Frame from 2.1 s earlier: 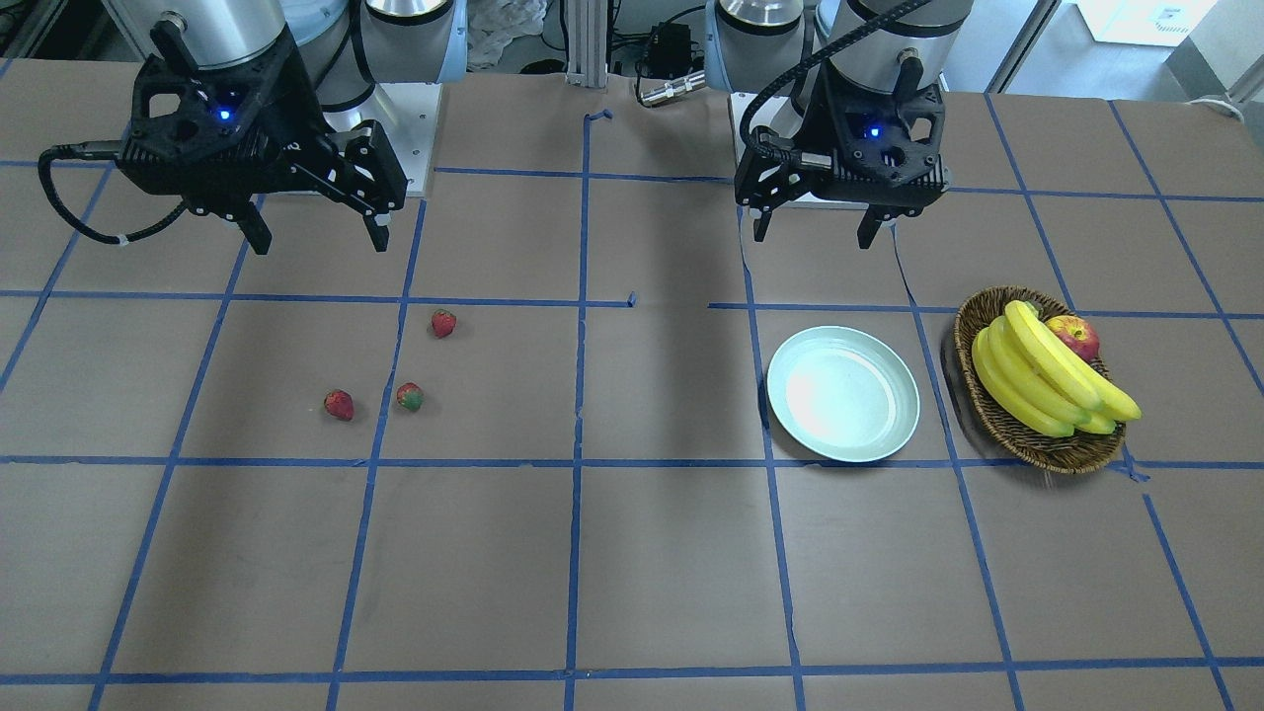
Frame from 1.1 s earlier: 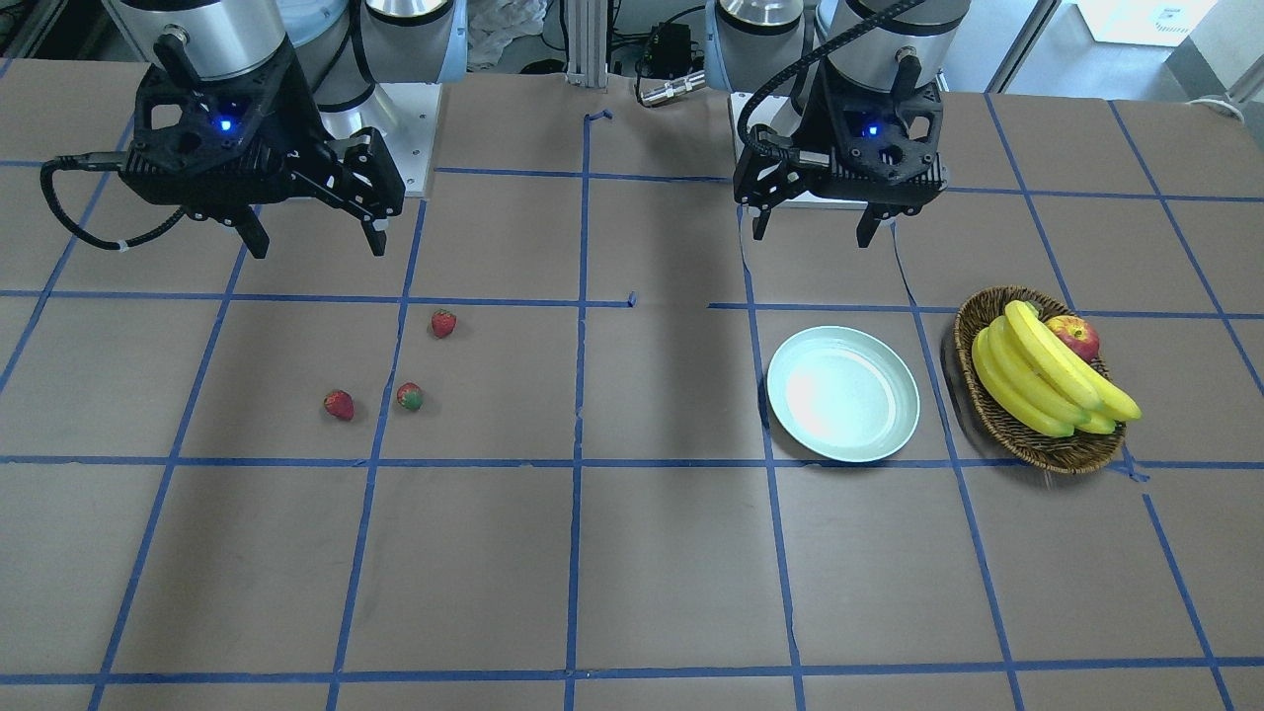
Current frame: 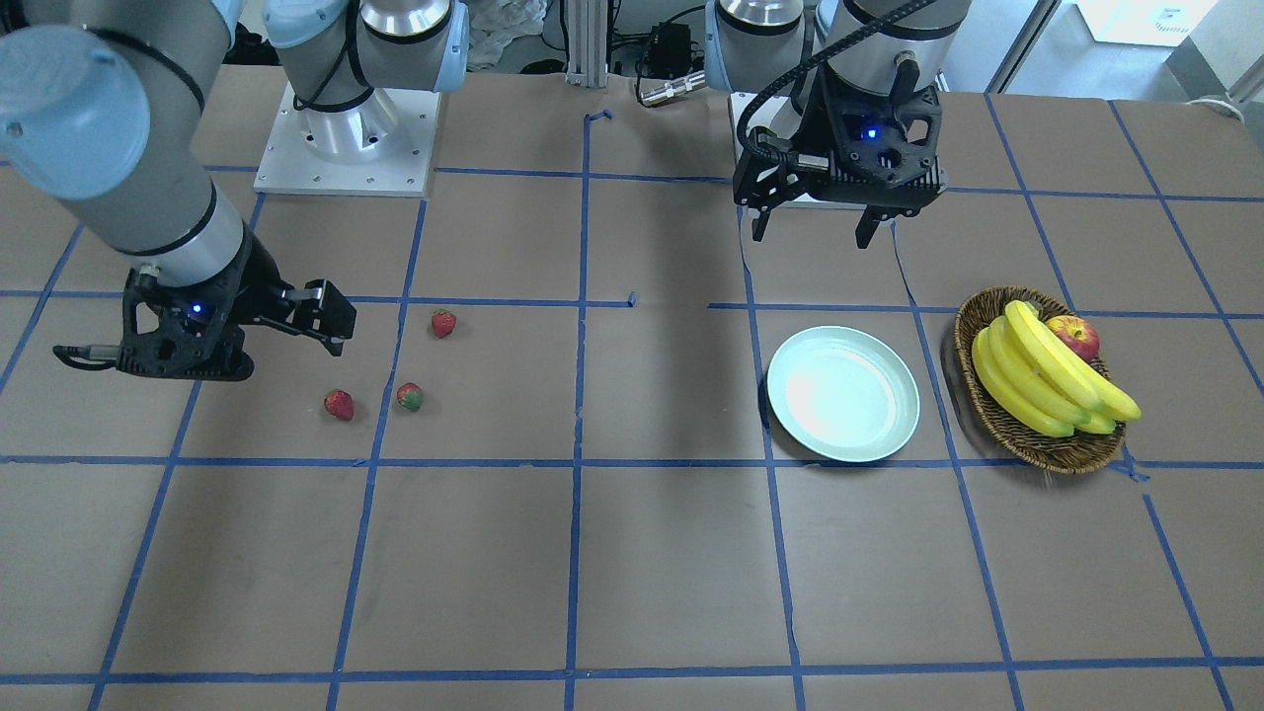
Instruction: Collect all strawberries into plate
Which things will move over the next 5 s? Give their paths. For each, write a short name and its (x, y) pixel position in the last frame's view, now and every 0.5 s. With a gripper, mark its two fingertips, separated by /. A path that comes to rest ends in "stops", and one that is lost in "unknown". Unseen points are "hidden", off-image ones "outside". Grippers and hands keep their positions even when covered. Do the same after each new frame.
red strawberry: (340, 405) (340, 405) (340, 405) (378, 403) (429, 401) (481, 399) (540, 398) (599, 397) (614, 397) stops
robot's right gripper: (339, 348)/(248, 345) (356, 405)/(280, 402) (358, 401)/(288, 401) (349, 408)/(315, 409) (359, 430)/(333, 430) (516, 394)/(490, 394) (614, 380)/(591, 384) (636, 370)/(605, 377) (597, 386)/(528, 392) (469, 414)/(399, 402) (435, 409)/(370, 392)

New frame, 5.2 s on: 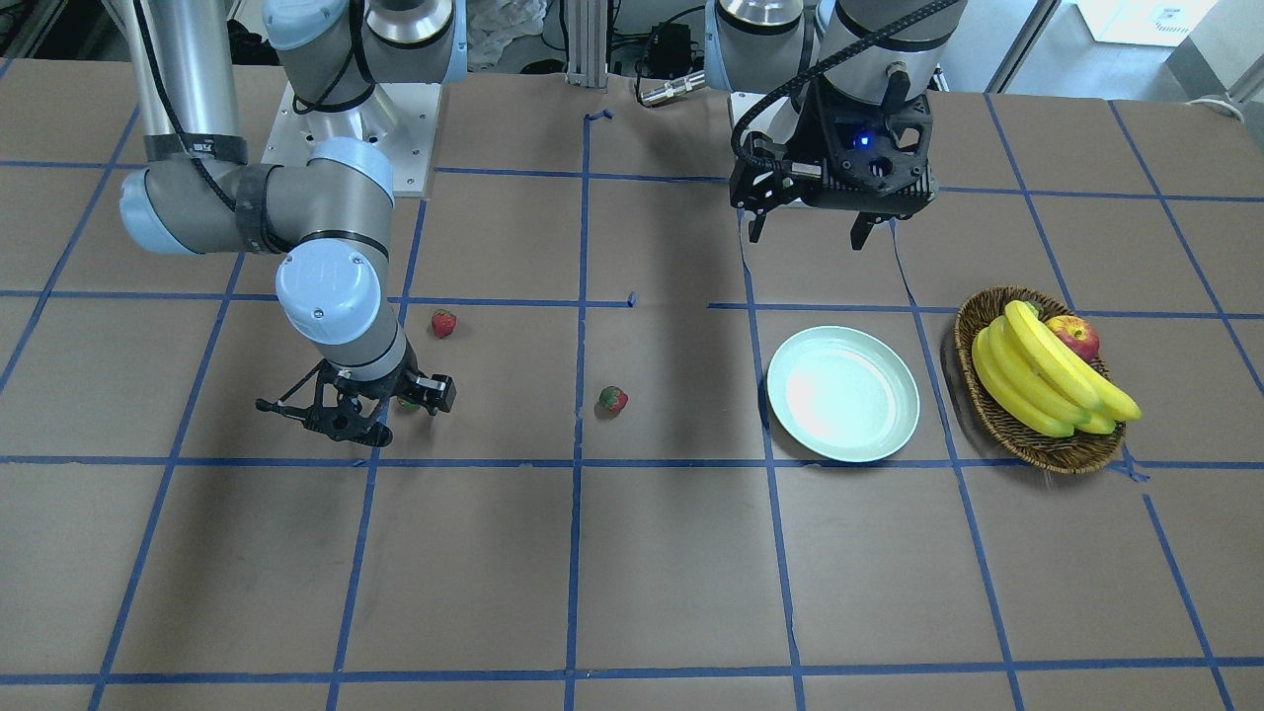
red strawberry: hidden hidden hidden hidden (625, 366) (640, 366) (654, 367) stops
robot's right gripper: (435, 408)/(375, 392) (419, 406)/(396, 400) (438, 425)/(413, 420) (567, 399)/(542, 398) (663, 362)/(639, 363) (663, 372)/(640, 372) (665, 371)/(602, 369) (561, 340)/(491, 336) (477, 323)/(409, 318) (461, 327)/(411, 322) (452, 330)/(433, 328)

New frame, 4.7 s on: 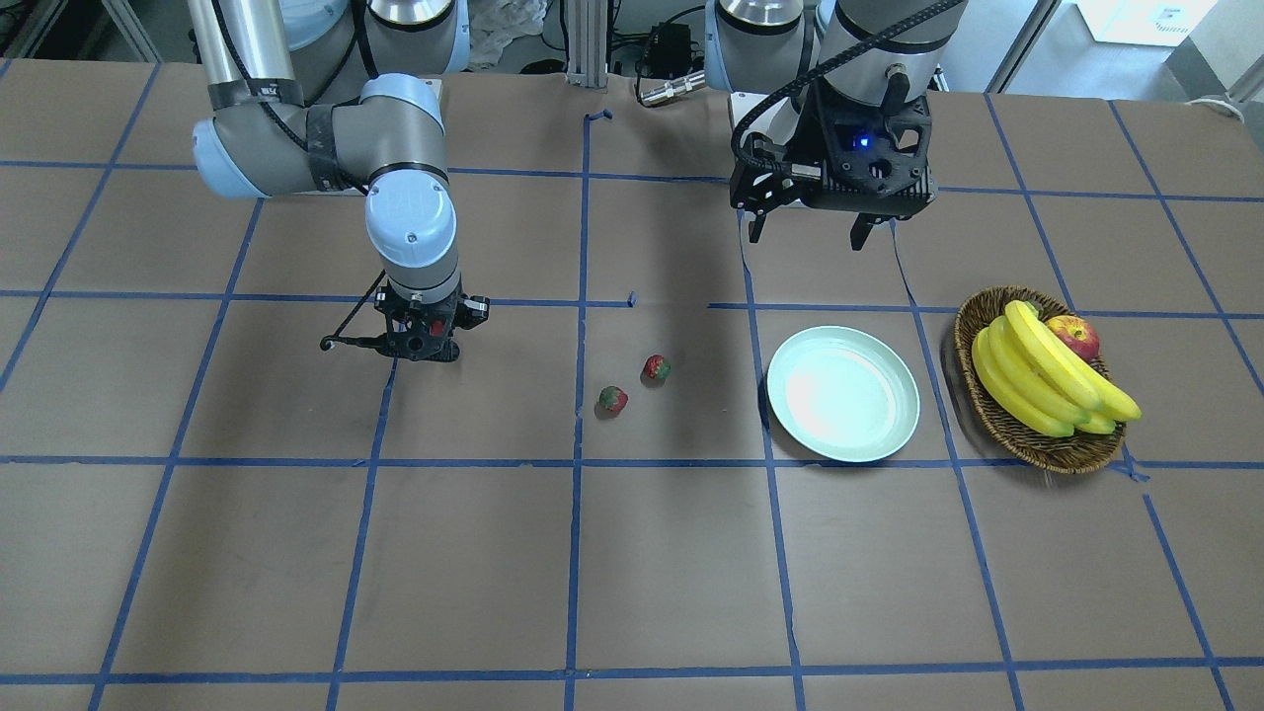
red strawberry: (442, 324) (463, 336) (482, 348) hidden hidden hidden (693, 383) stops
robot's right gripper: (452, 330)/(427, 327) (453, 335)/(434, 333) (504, 352)/(484, 349) (634, 376)/(615, 373) (697, 386)/(680, 383) (705, 382)/(680, 377) (694, 375)/(626, 368) (545, 334)/(465, 328) (428, 272)/(332, 261) (380, 251)/(279, 239) (389, 220)/(290, 213)

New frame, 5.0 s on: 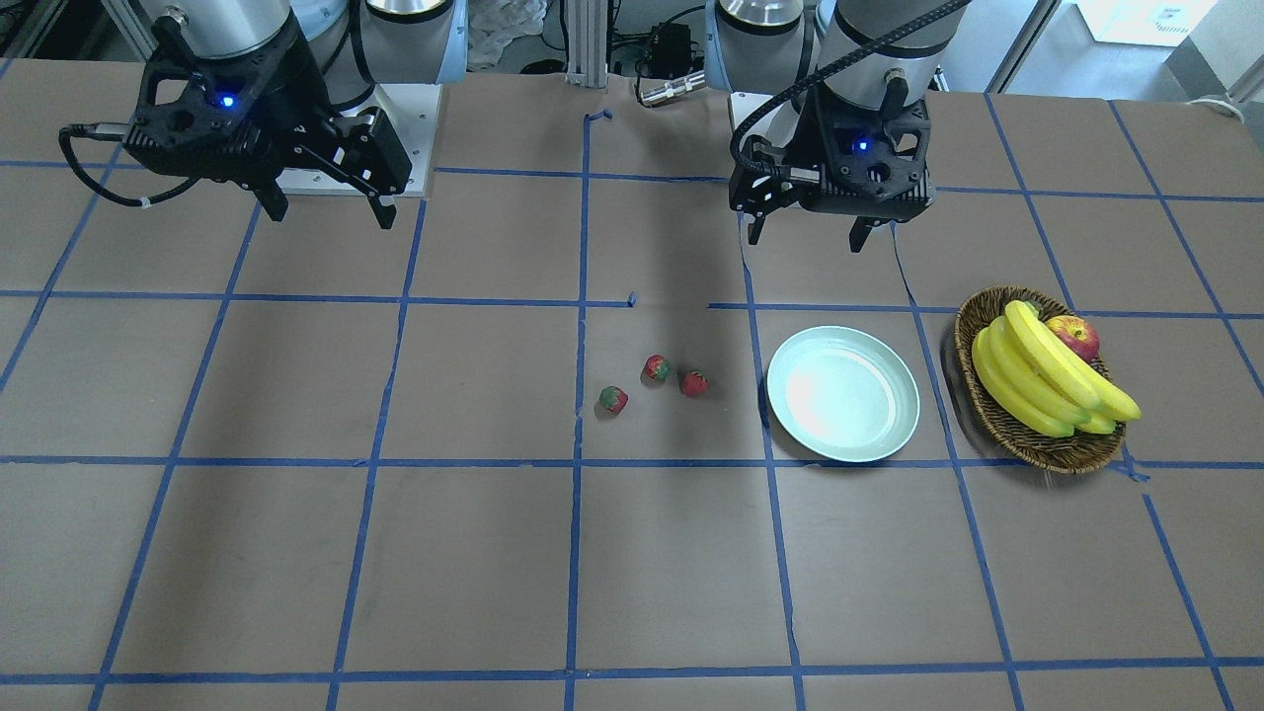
robot's left gripper: (850, 245)/(757, 240) (850, 246)/(757, 241) (850, 246)/(757, 241) (838, 268)/(750, 264) (793, 346)/(717, 349) (746, 376)/(681, 379) (730, 383)/(672, 385) (715, 387)/(684, 388) (727, 395)/(703, 394) (814, 392)/(789, 390) (836, 384)/(791, 379)

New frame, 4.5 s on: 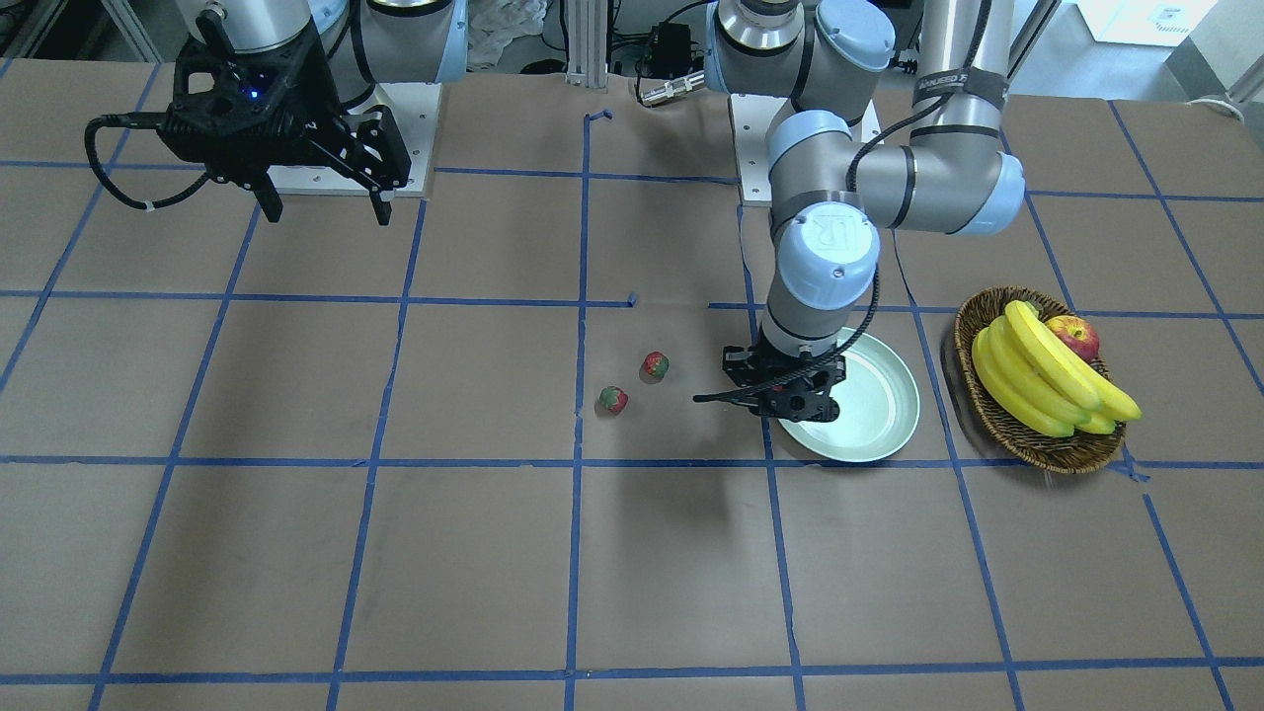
red strawberry: (656, 367) (656, 367) (656, 367) (656, 367) hidden hidden hidden hidden (847, 392) (857, 430) (859, 438)
robot's left gripper: (809, 393)/(784, 391) (835, 384)/(794, 379) (790, 378)/(723, 376) (707, 364)/(646, 365) (687, 366)/(637, 369) (675, 369)/(652, 370) (734, 385)/(710, 385) (846, 388)/(821, 387) (863, 379)/(820, 377) (784, 386)/(716, 391) (670, 405)/(610, 412)

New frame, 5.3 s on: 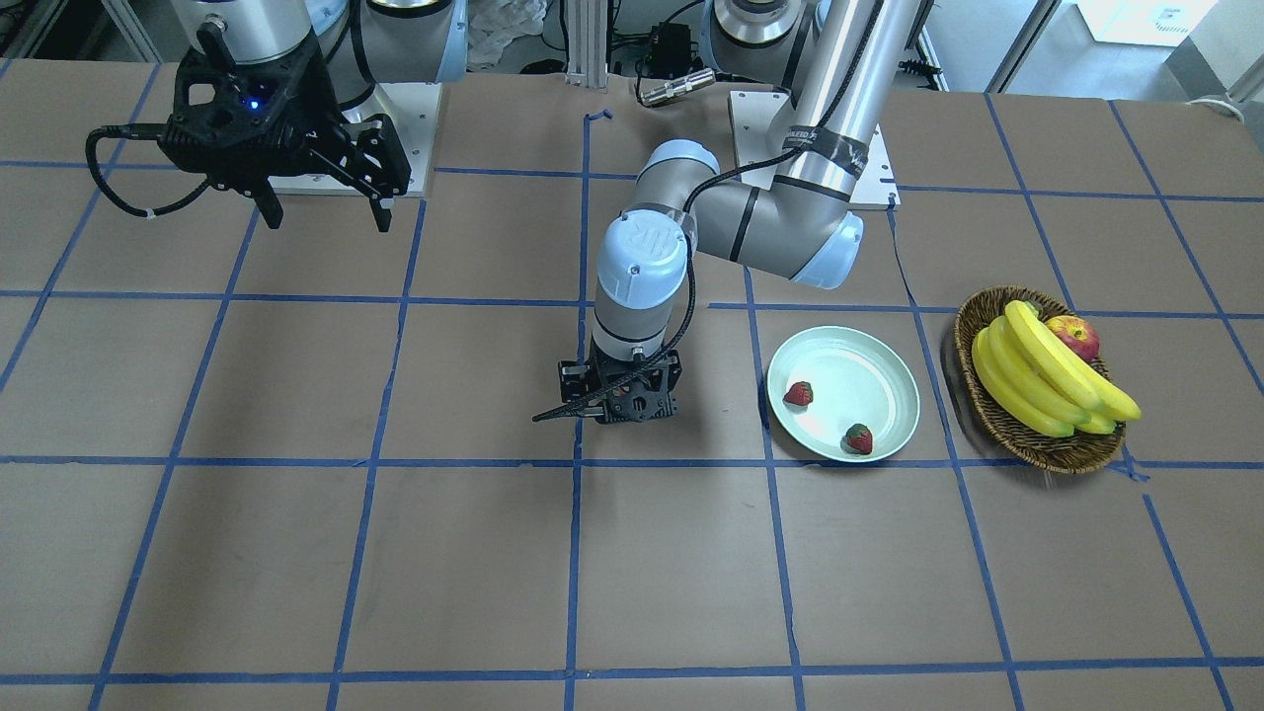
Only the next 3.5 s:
red strawberry: hidden hidden hidden hidden hidden (866, 389) (877, 406) (889, 423)
robot's left gripper: (645, 401)/(589, 408) (631, 400)/(602, 404) (661, 403)/(634, 405) (786, 380)/(759, 381) (853, 367)/(826, 367) (879, 375)/(815, 376) (847, 334)/(760, 331) (844, 261)/(746, 256)

